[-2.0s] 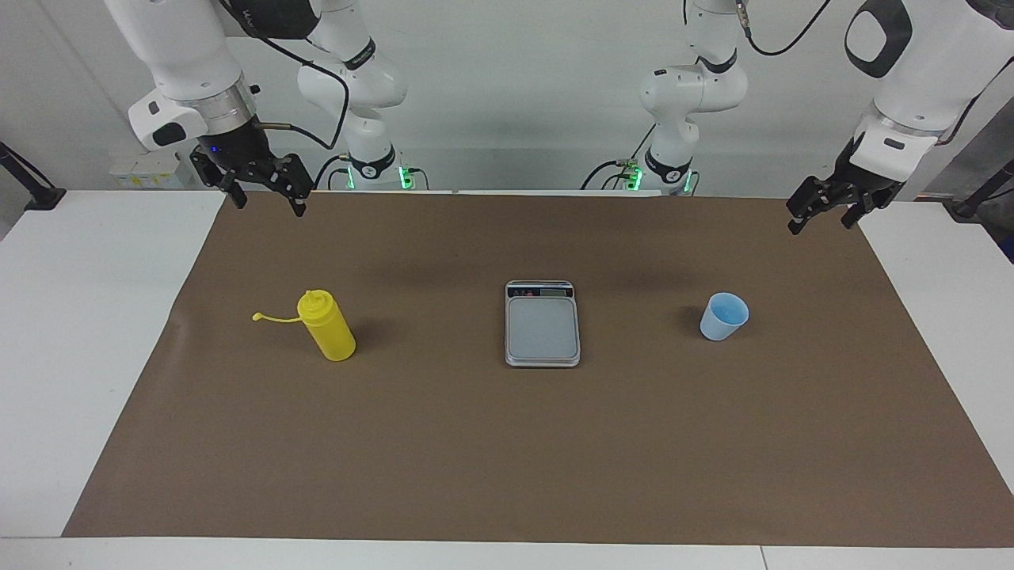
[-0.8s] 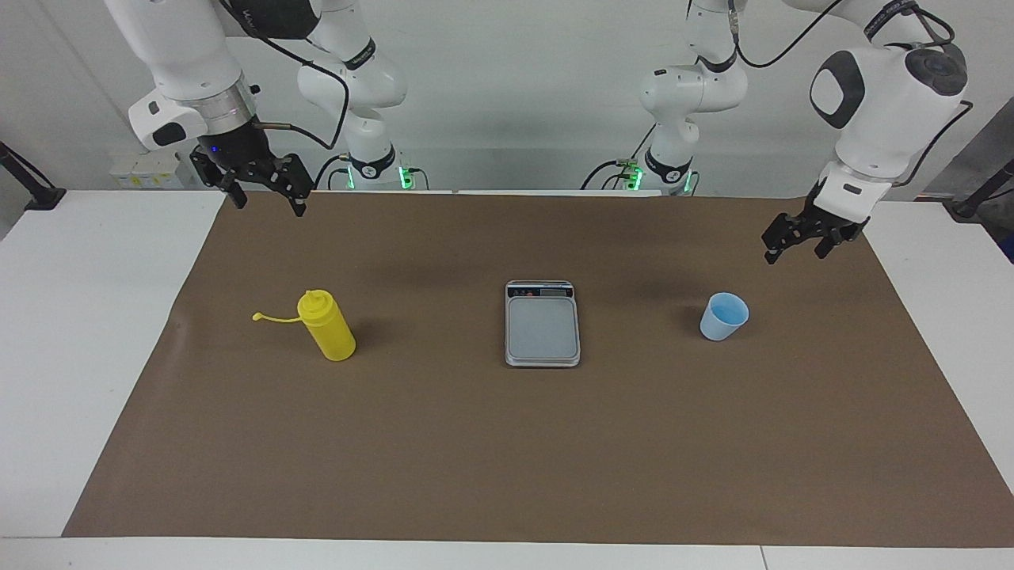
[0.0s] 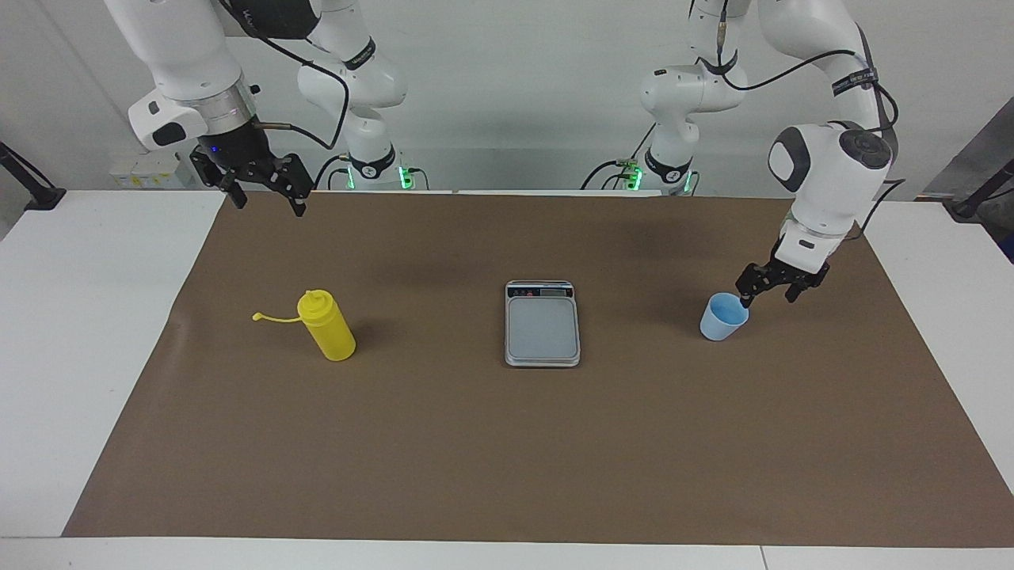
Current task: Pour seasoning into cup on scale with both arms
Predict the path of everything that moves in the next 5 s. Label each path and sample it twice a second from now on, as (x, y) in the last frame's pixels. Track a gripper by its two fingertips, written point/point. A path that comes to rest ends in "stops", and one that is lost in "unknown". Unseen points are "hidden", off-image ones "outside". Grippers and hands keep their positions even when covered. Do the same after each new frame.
blue plastic cup: (724, 317) (724, 317) (724, 317) (724, 317) (724, 317) (724, 317) (723, 317) (721, 318) (699, 323) (664, 323) (629, 321)
robot's left gripper: (748, 304)/(790, 298) (743, 309)/(784, 303) (737, 309)/(777, 303) (737, 312)/(770, 306) (727, 315)/(753, 309) (733, 315)/(746, 312) (738, 314)/(740, 313) (738, 315)/(740, 314) (716, 320)/(718, 319) (678, 320)/(680, 319) (642, 316)/(644, 316)

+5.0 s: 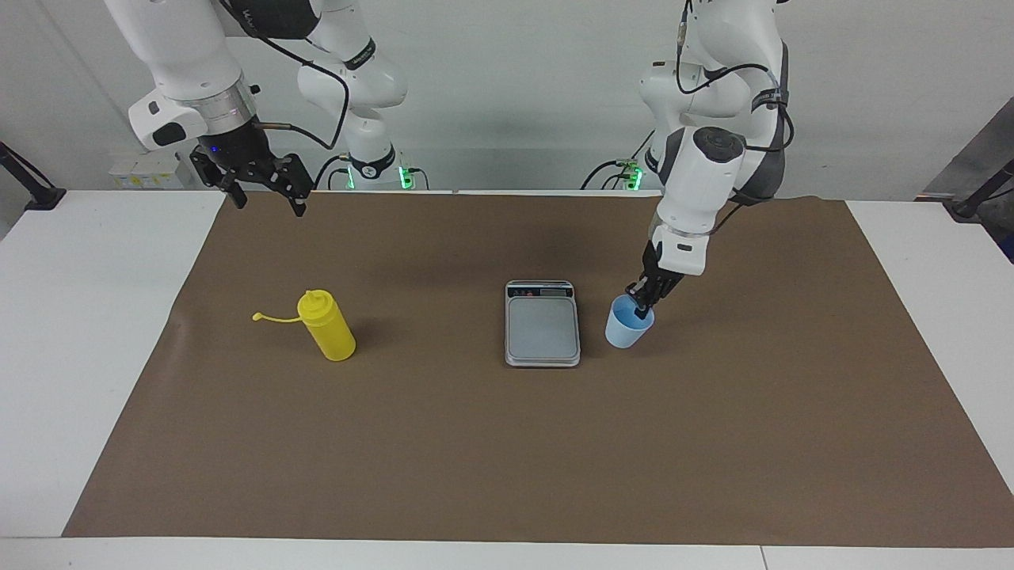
blue plastic cup: (629, 321) (594, 329) (572, 325) (555, 318) (547, 314) stops
robot's left gripper: (642, 316)/(644, 316) (599, 323)/(601, 323) (587, 322)/(588, 321) (567, 313)/(569, 312) (557, 308)/(559, 307) (555, 308)/(557, 307) (550, 314)/(565, 305) (553, 317)/(572, 306) (569, 323)/(590, 310) (575, 323)/(595, 309) (644, 311)/(666, 296)
robot's right gripper: (244, 204)/(299, 212) (244, 204)/(299, 212) (244, 204)/(299, 212) (244, 204)/(299, 212) (244, 204)/(299, 212) (244, 204)/(299, 211) (244, 204)/(299, 211) (244, 210)/(300, 216) (236, 231)/(291, 226) (234, 251)/(284, 232) (234, 268)/(278, 240)

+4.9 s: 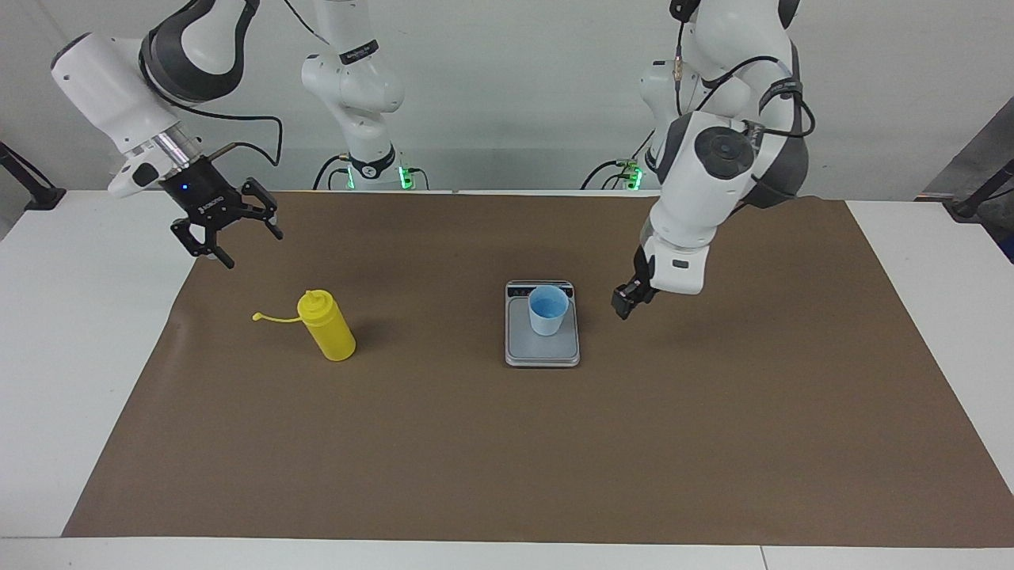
yellow squeeze bottle: (326, 326) (326, 326) (326, 326) (326, 326) (326, 326) (326, 326) (326, 326) (326, 326) (326, 328) (331, 330) (347, 335)
robot's left gripper: (620, 317)/(641, 302) (722, 298)/(747, 286) (810, 261)/(838, 255) (799, 235)/(834, 229) (773, 223)/(811, 217) (758, 221)/(806, 216) (760, 221)/(807, 216) (765, 221)/(812, 216) (762, 220)/(811, 217) (762, 219)/(811, 217) (773, 220)/(822, 217)
robot's right gripper: (235, 265)/(280, 239) (238, 287)/(276, 254) (257, 301)/(292, 266) (269, 314)/(302, 278) (296, 328)/(324, 292) (308, 337)/(336, 300) (314, 343)/(343, 306) (319, 348)/(349, 312) (320, 349)/(347, 318) (334, 349)/(354, 325) (345, 355)/(367, 331)

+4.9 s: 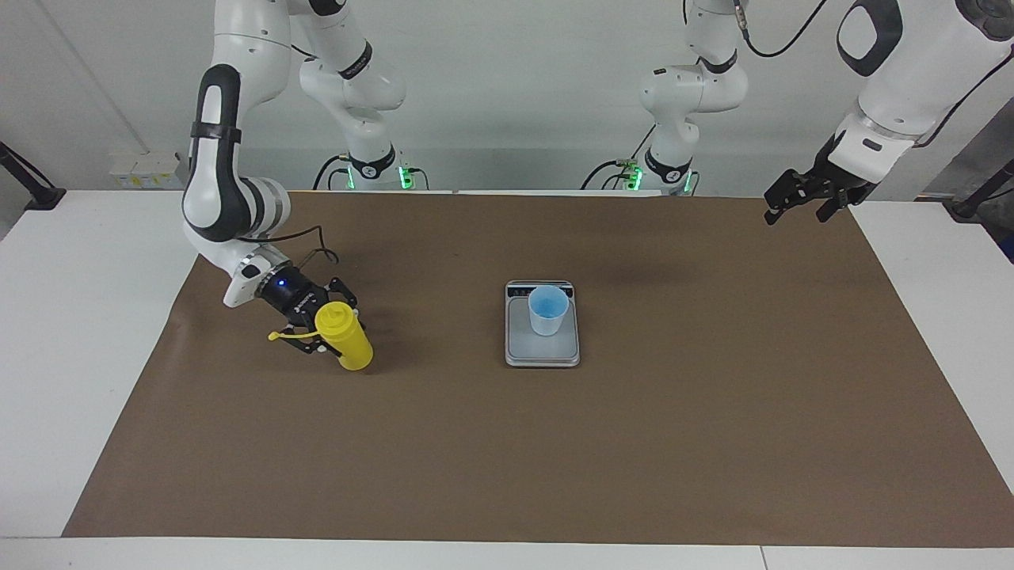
yellow squeeze bottle: (344, 336) (366, 331) (378, 323) (392, 315) (426, 309) (440, 303) (451, 306) (462, 309) (472, 310) (479, 306) (483, 304)
robot's right gripper: (343, 356)/(365, 331) (365, 352)/(389, 327) (364, 350)/(388, 324) (390, 336)/(410, 315) (422, 328)/(441, 309) (436, 322)/(452, 306) (444, 326)/(455, 311) (458, 325)/(465, 312) (466, 327)/(469, 316) (475, 322)/(476, 313) (480, 317)/(480, 311)

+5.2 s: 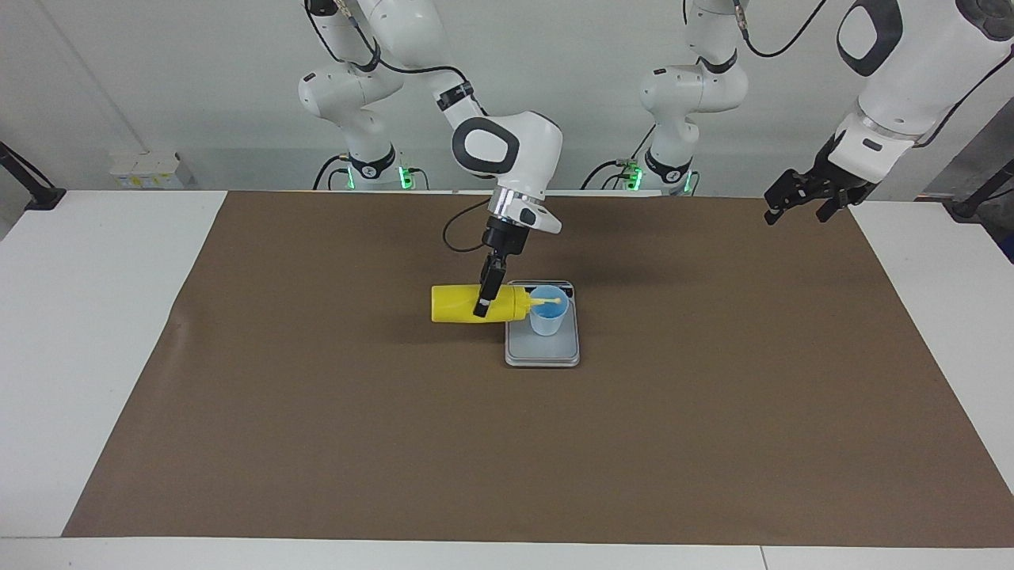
yellow squeeze bottle: (483, 304) (482, 302) (480, 305) (478, 307) (477, 306) (472, 311) (453, 325) (431, 330) (406, 333) (383, 333) (317, 329)
robot's right gripper: (479, 318)/(478, 313) (479, 316)/(478, 311) (476, 318)/(476, 314) (475, 321)/(481, 315) (472, 318)/(482, 312) (467, 328)/(480, 320) (446, 340)/(462, 332) (422, 346)/(441, 335) (396, 351)/(417, 338) (350, 353)/(370, 336) (316, 346)/(335, 330)

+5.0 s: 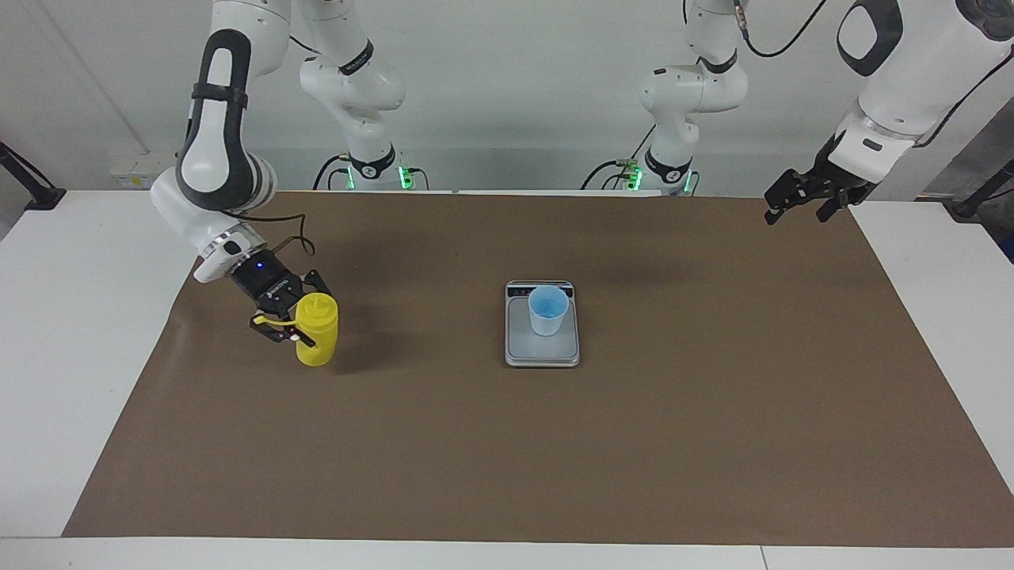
robot's left gripper: (773, 220)/(821, 217) (773, 220)/(821, 217) (773, 220)/(821, 217) (773, 220)/(821, 217) (773, 220)/(822, 217) (775, 220)/(824, 216) (775, 223)/(823, 215) (714, 236)/(759, 225) (665, 252)/(706, 236) (671, 255)/(711, 239) (733, 243)/(779, 234)
robot's right gripper: (316, 346)/(335, 330) (326, 346)/(343, 329) (319, 352)/(348, 323) (302, 353)/(337, 319) (285, 342)/(318, 308) (262, 326)/(294, 293) (244, 311)/(278, 276) (240, 294)/(279, 263) (242, 284)/(284, 255) (242, 284)/(284, 255) (234, 282)/(278, 255)

